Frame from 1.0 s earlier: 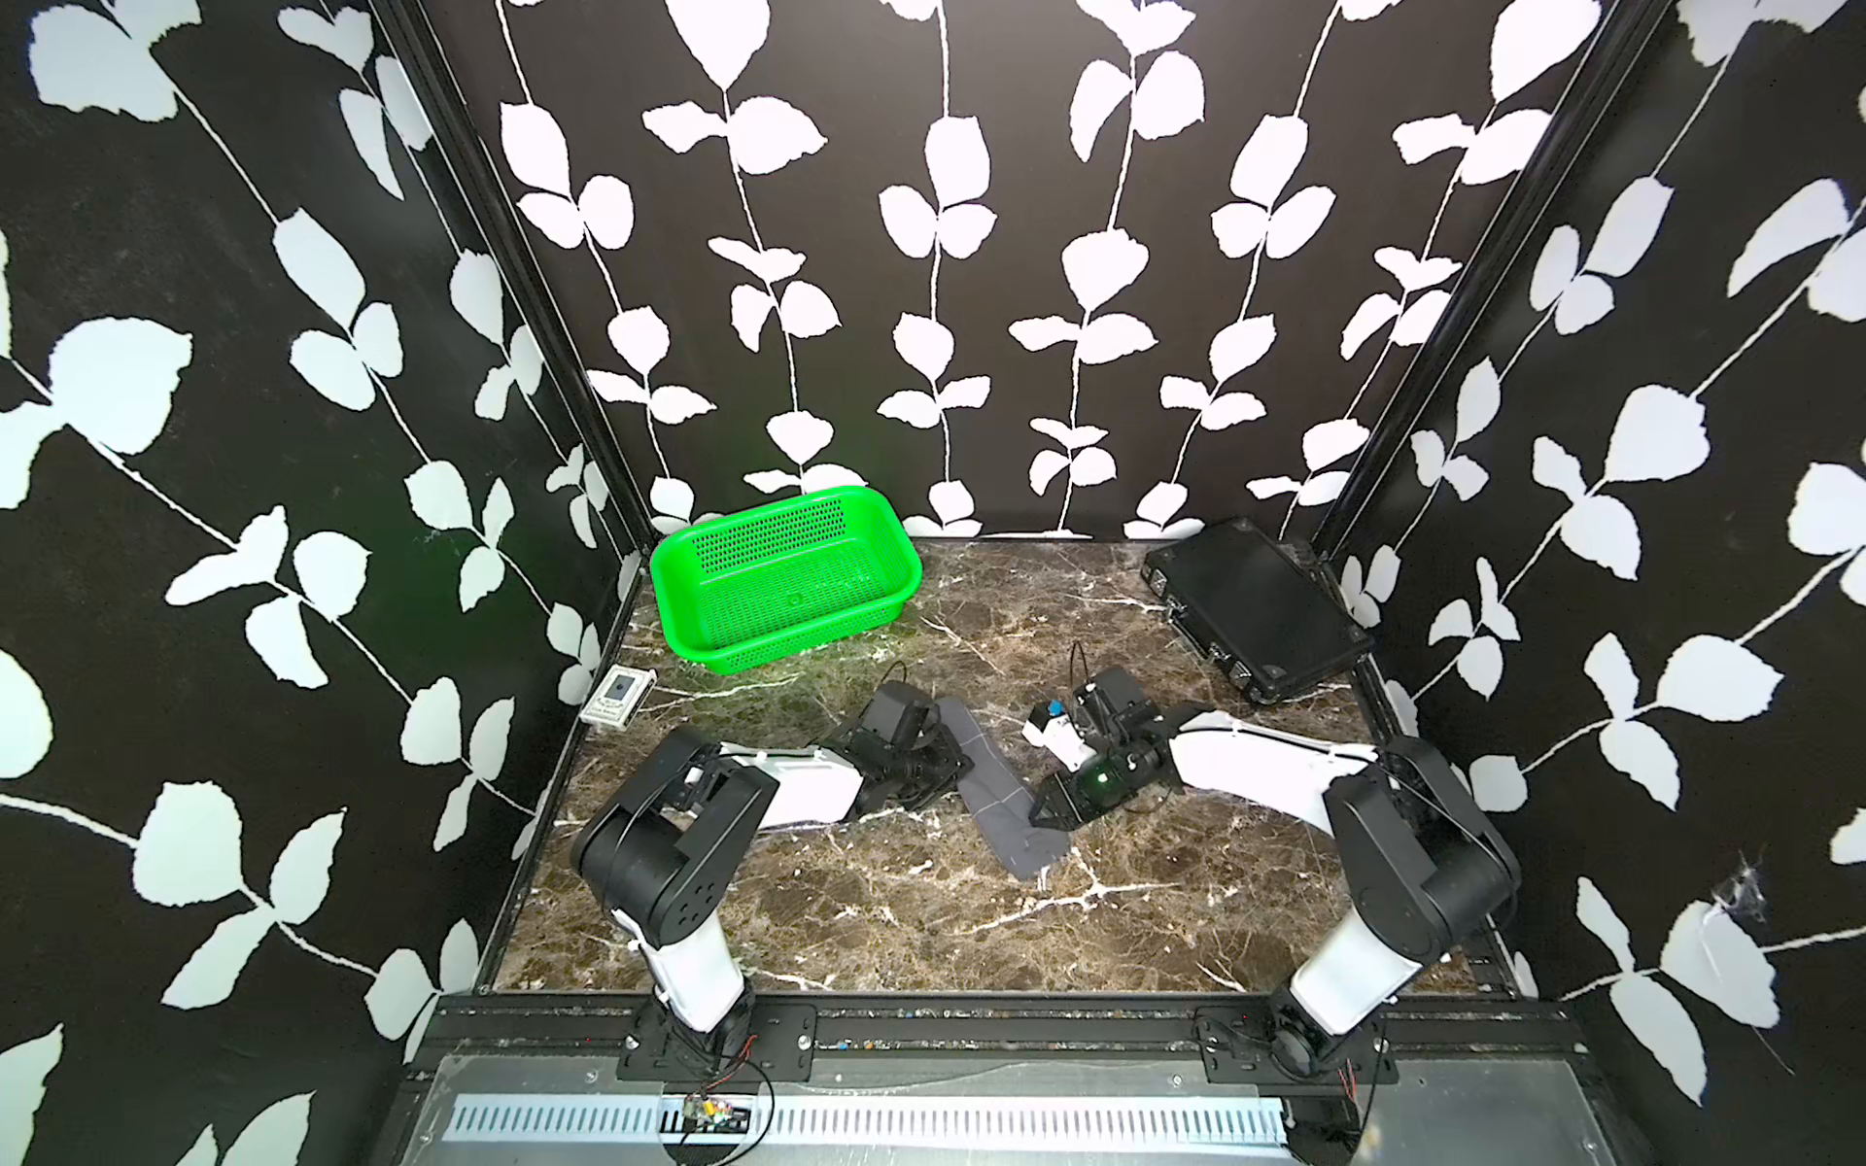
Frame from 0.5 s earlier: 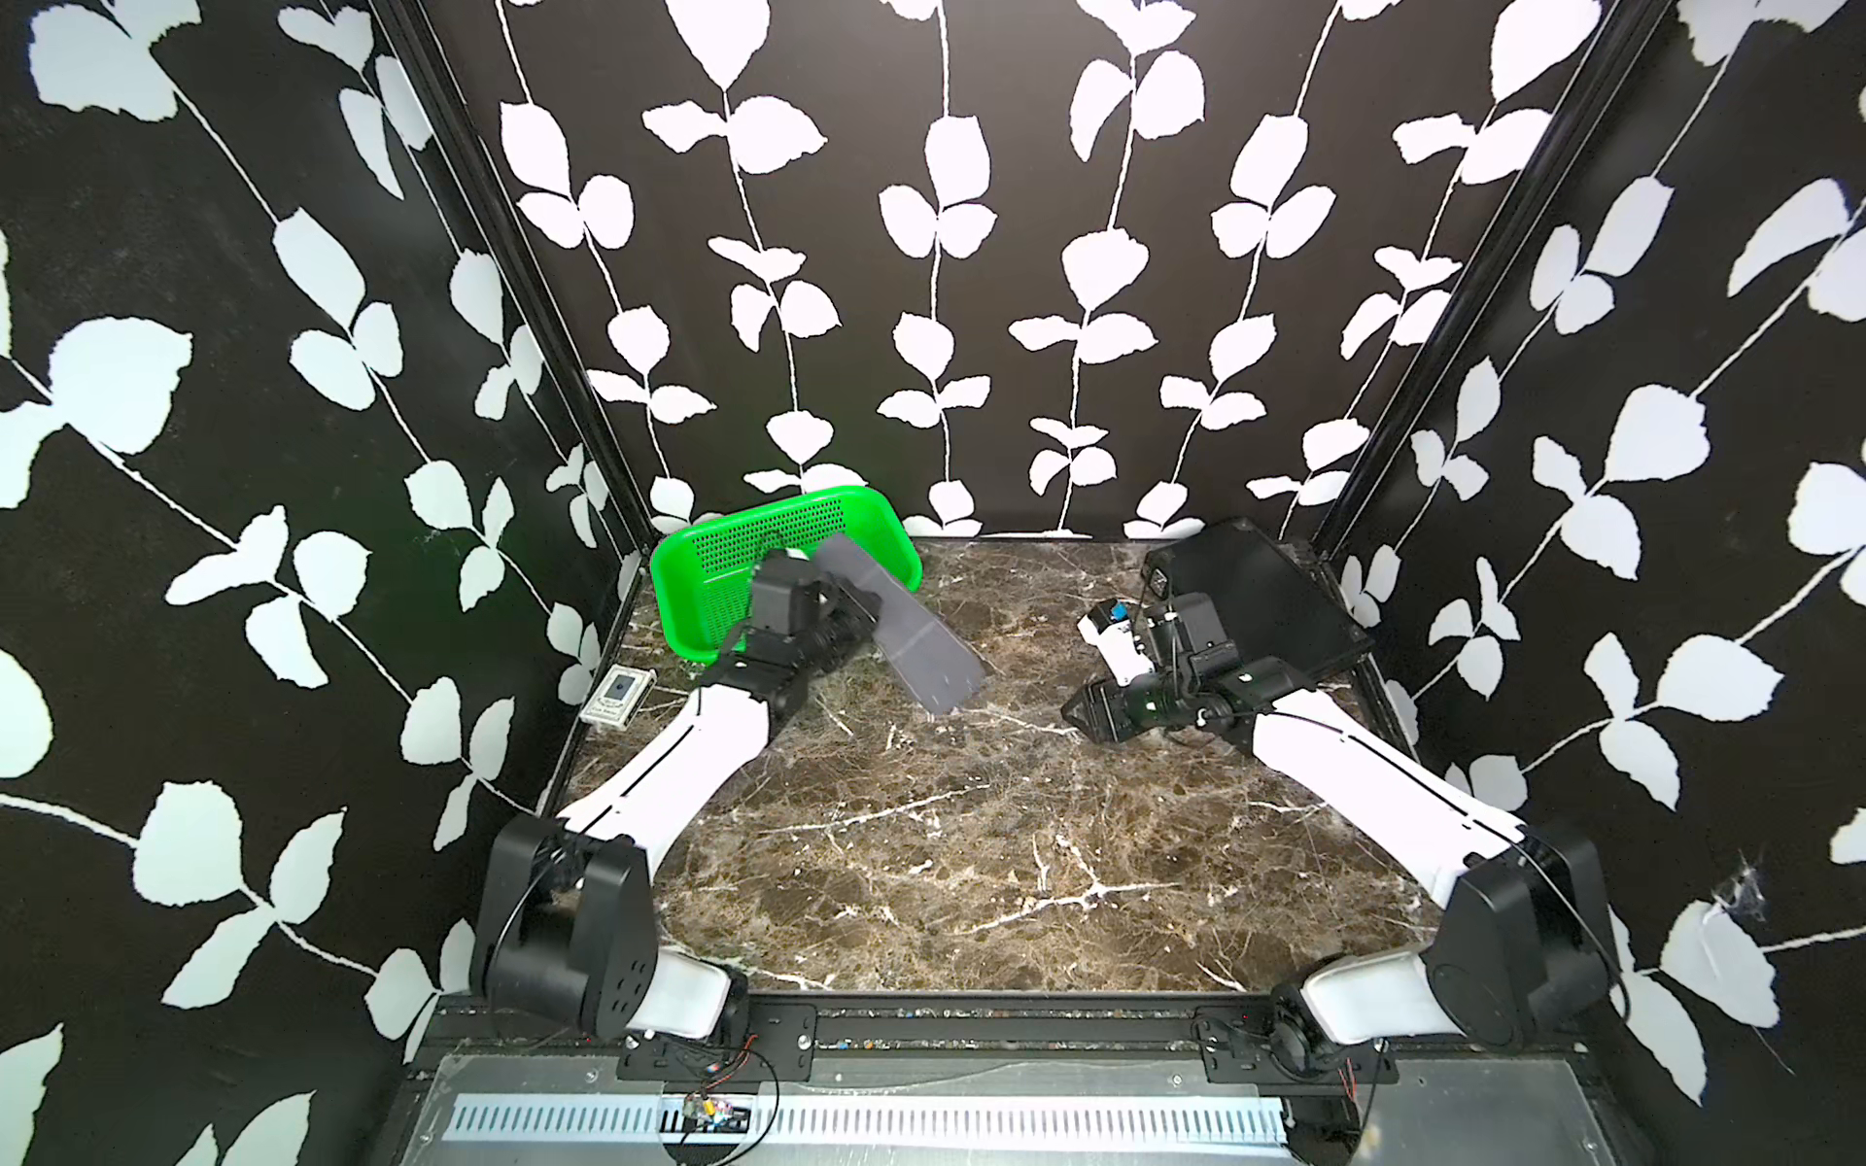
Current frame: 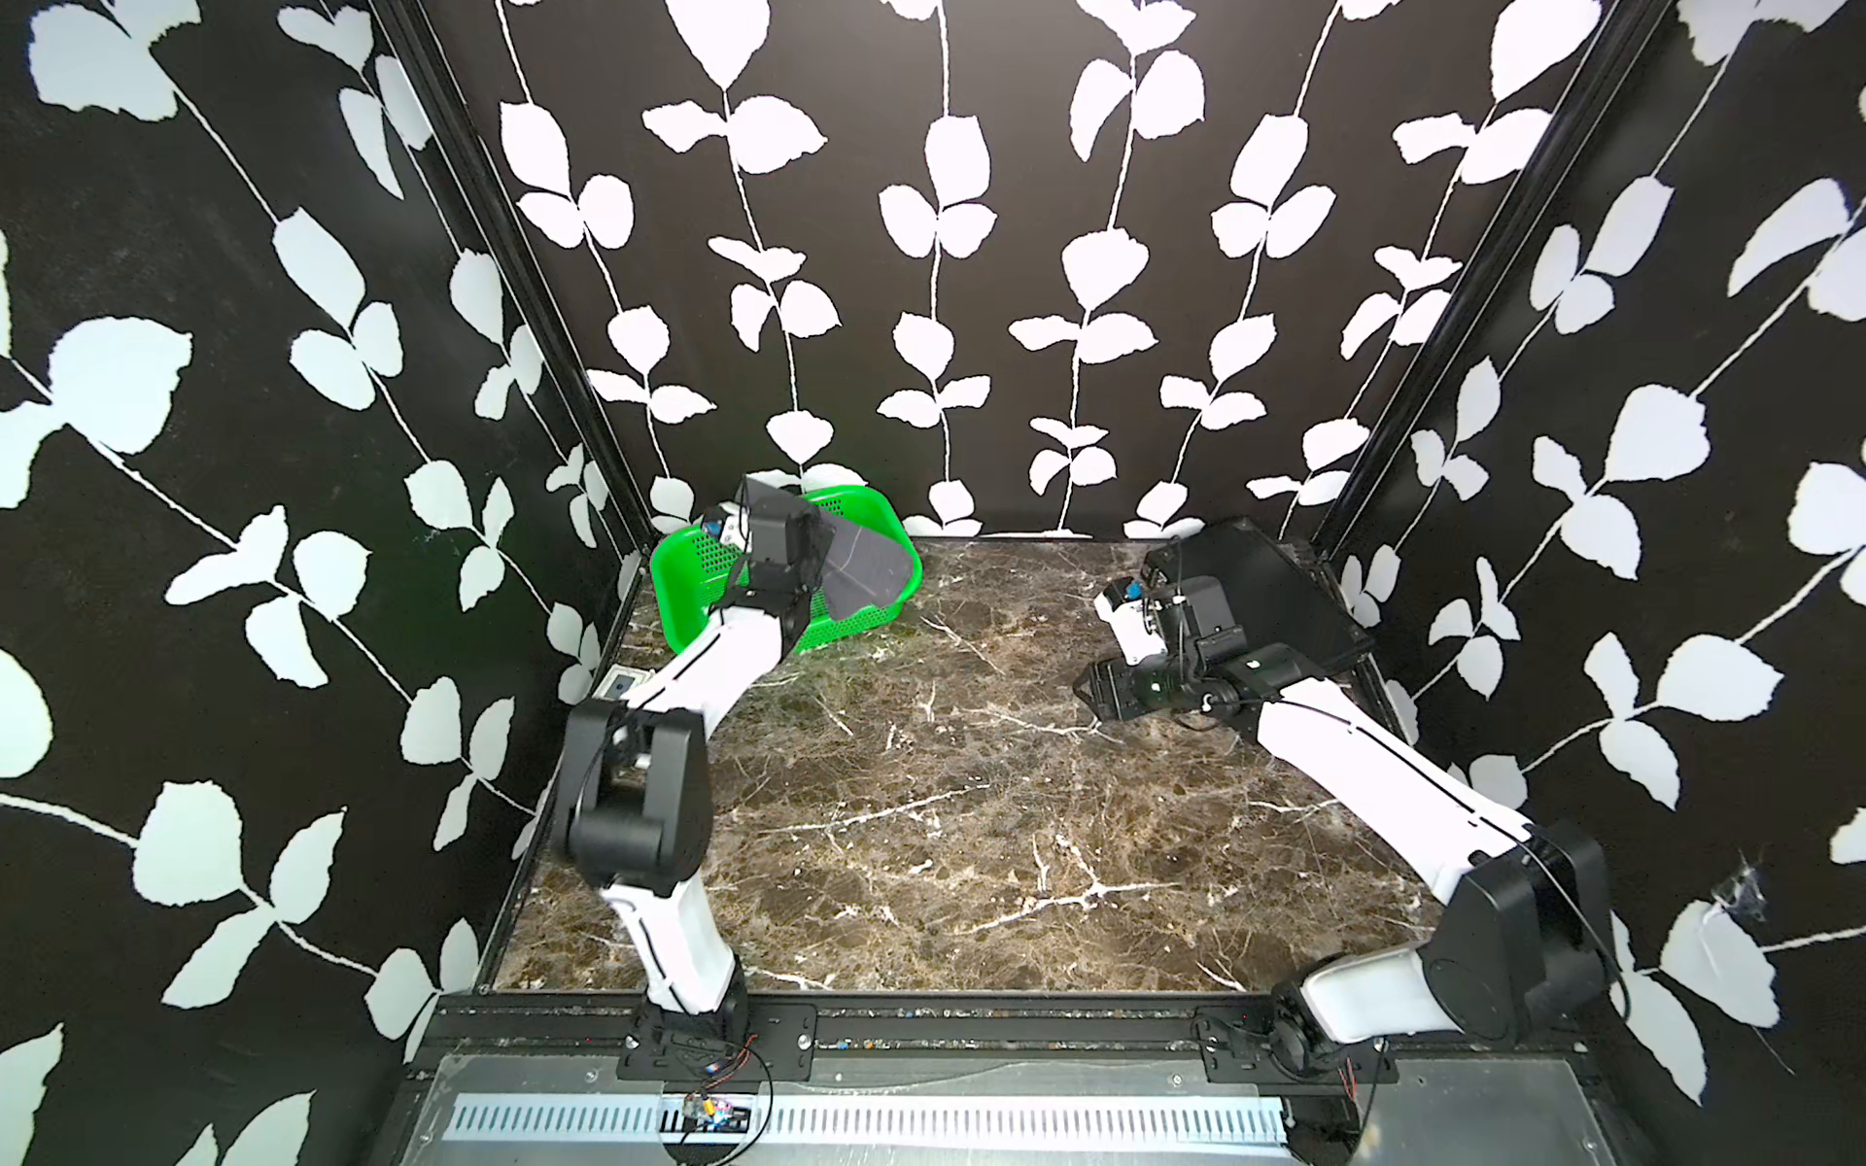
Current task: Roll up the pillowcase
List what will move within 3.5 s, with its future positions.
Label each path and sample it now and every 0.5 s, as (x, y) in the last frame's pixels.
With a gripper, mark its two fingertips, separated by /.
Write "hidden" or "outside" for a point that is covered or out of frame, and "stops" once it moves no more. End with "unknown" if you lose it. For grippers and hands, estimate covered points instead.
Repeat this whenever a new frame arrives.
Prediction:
rolled gray pillowcase: (834, 548) (801, 543) (785, 551) (791, 570) stops
robot's left gripper: (806, 526)/(807, 524) (778, 484)/(778, 482) (770, 553)/(770, 551) (769, 587)/(771, 577) (773, 604)/(784, 574) (755, 592)/(785, 540) (739, 566)/(790, 527) (742, 702)/(813, 704)
robot's right gripper: (1076, 688)/(1116, 675) (1072, 673)/(1113, 662) (1066, 653)/(1109, 641) (1074, 654)/(1118, 643) (1086, 653)/(1129, 643) (1093, 649)/(1137, 639) (1106, 634)/(1156, 621) (1196, 670)/(1269, 670)

